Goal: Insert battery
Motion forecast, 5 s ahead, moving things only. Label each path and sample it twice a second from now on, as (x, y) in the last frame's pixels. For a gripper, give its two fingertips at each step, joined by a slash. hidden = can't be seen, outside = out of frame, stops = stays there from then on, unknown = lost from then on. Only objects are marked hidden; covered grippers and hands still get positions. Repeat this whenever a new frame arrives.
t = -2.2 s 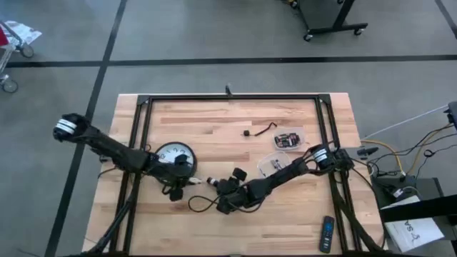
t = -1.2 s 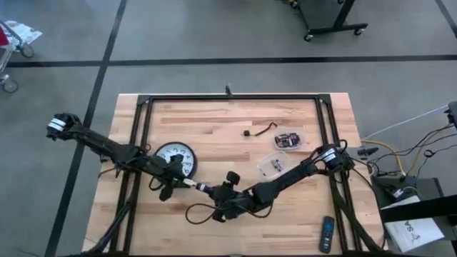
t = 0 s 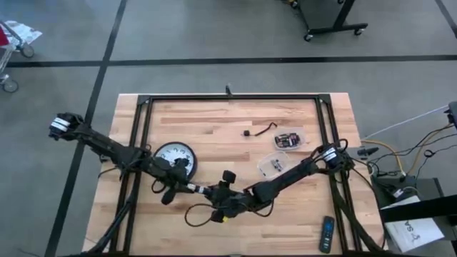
black flashlight body: (204, 191) (203, 190) (202, 190) (201, 189) (200, 191) (200, 194) (201, 194) (209, 187) (216, 181) (213, 177) (210, 173)
left gripper: (193, 185)/(191, 192) (198, 184)/(194, 194) (202, 184)/(197, 195) (205, 183)/(199, 195) (203, 185)/(198, 197) (200, 187)/(197, 199) (201, 188)/(199, 200) (208, 186)/(207, 197) (214, 185)/(216, 193) (202, 184)/(202, 191) (186, 187)/(188, 193)
right gripper: (205, 187)/(202, 195) (203, 187)/(201, 195) (202, 186)/(199, 194) (201, 186)/(199, 194) (201, 187)/(199, 196) (202, 188)/(199, 199) (203, 188)/(200, 203) (209, 189)/(205, 205) (216, 190)/(211, 207) (215, 186)/(213, 202) (213, 179)/(213, 195)

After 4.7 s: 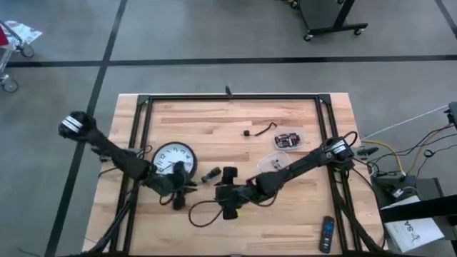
black flashlight body: (211, 175) (208, 171) (208, 171) (210, 173) (211, 175) (212, 178) (214, 180) (216, 182) (217, 186) hidden hidden
white cylindrical battery pack: hidden hidden hidden hidden hidden hidden (185, 198) (170, 203) (155, 216) (157, 221) (177, 209)
left gripper: (197, 184)/(197, 190) (179, 188)/(181, 196) (181, 184)/(184, 190) (181, 183)/(185, 189) (182, 185)/(185, 191) (185, 189)/(188, 195) (190, 196)/(188, 203) (176, 201)/(171, 208) (159, 215)/(152, 221) (160, 219)/(153, 225) (182, 207)/(177, 214)
right gripper: (215, 184)/(214, 200) (212, 175)/(213, 191) (210, 174)/(210, 190) (209, 174)/(209, 190) (210, 178)/(210, 193) (211, 185)/(210, 201) (212, 198)/(214, 212) (208, 195)/(209, 207) (197, 194)/(198, 205) (191, 200)/(194, 211) (184, 189)/(186, 205)

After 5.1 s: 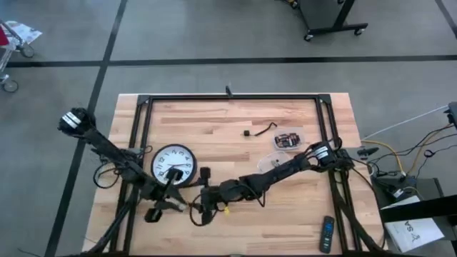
black flashlight body: hidden hidden (222, 210) (222, 216) (222, 223) (222, 229) (221, 233) stops
white cylindrical battery pack: (181, 206) (189, 190) (191, 187) (190, 181) (191, 174) (191, 175) (194, 188) (202, 211) (207, 217) (209, 219) (216, 226)
left gripper: (186, 204)/(182, 211) (193, 186)/(193, 193) (194, 183)/(194, 191) (193, 177)/(193, 185) (193, 170)/(193, 178) (193, 169)/(193, 179) (184, 178)/(182, 193) (176, 197)/(170, 211) (186, 204)/(182, 216) (198, 217)/(193, 227) (210, 224)/(206, 235)
right gripper: (183, 186)/(185, 203) (185, 183)/(183, 198) (189, 181)/(184, 193) (192, 175)/(188, 187) (194, 170)/(190, 181) (194, 172)/(191, 179) (196, 186)/(195, 193) (202, 208)/(205, 216) (207, 213)/(211, 222) (209, 216)/(213, 224) (215, 223)/(219, 230)

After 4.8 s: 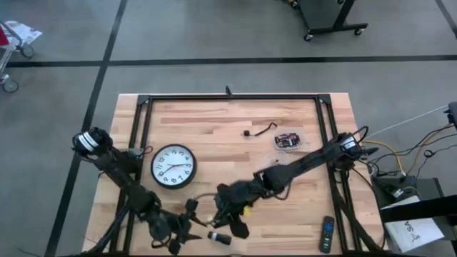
black flashlight body: (219, 238) (221, 230) (223, 222) (223, 200) (221, 180) (223, 167) (230, 154) (237, 148) hidden (214, 146) (211, 147)
white cylindrical battery pack: (213, 223) (221, 231) (228, 238) hidden hidden hidden hidden hidden hidden hidden hidden
round wall clock: (174, 166) (174, 166) (174, 166) (174, 166) (174, 166) (173, 165) (174, 163) (186, 158) stops
clear tray with a few batteries: (275, 166) (275, 166) (275, 166) (275, 166) (275, 166) (275, 166) (275, 165) (277, 165) (284, 163) stops
left gripper: (207, 226)/(202, 238) (214, 221)/(213, 230) (221, 216)/(224, 223) (222, 195)/(226, 202) (218, 175)/(222, 182) (215, 164)/(220, 170) (216, 152)/(222, 157) (227, 135)/(233, 140) (228, 138)/(238, 144) (214, 141)/(225, 144) (214, 144)/(206, 148)
right gripper: (212, 221)/(216, 227) (220, 227)/(223, 234) (228, 234)/(231, 241) (233, 227)/(236, 234) (233, 215)/(236, 221) (230, 202)/(233, 208) (228, 188)/(231, 193) (229, 174)/(232, 180) (232, 167)/(235, 173) stops

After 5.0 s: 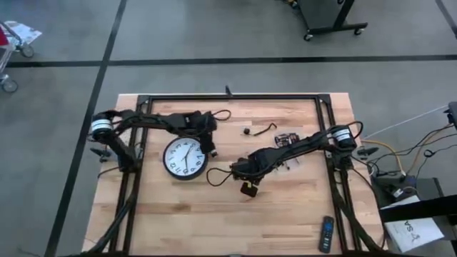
round wall clock: (186, 158) (184, 159) (182, 161) (180, 163) stops
right gripper: (232, 166)/(235, 171) (224, 156)/(226, 162) (221, 153)/(222, 160) (218, 151)/(219, 157) stops

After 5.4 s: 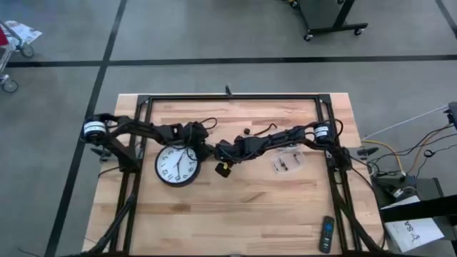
black flashlight body: (209, 149) (209, 152) (208, 156) (209, 162) (211, 171) (213, 176) hidden hidden (210, 158) (205, 150) (204, 145)
white cylindrical battery pack: hidden hidden hidden hidden hidden (217, 176) hidden hidden (214, 159) (208, 150) (207, 143)
left gripper: (211, 146)/(206, 152) (211, 150)/(205, 155) (210, 153)/(205, 159) (212, 159)/(207, 165) (214, 167)/(212, 174) (215, 171)/(214, 180) (215, 170)/(214, 178) (216, 165)/(216, 173) (216, 155)/(216, 162) (208, 147)/(209, 154) (206, 141)/(209, 148)
right gripper: (215, 148)/(214, 155) (214, 151)/(213, 158) (214, 154)/(212, 161) (218, 162)/(217, 170) (225, 173)/(225, 182) (231, 185)/(231, 195) (238, 188)/(237, 199) (245, 171)/(245, 183) (241, 149)/(242, 161) (234, 128)/(237, 139) (230, 118)/(234, 128)

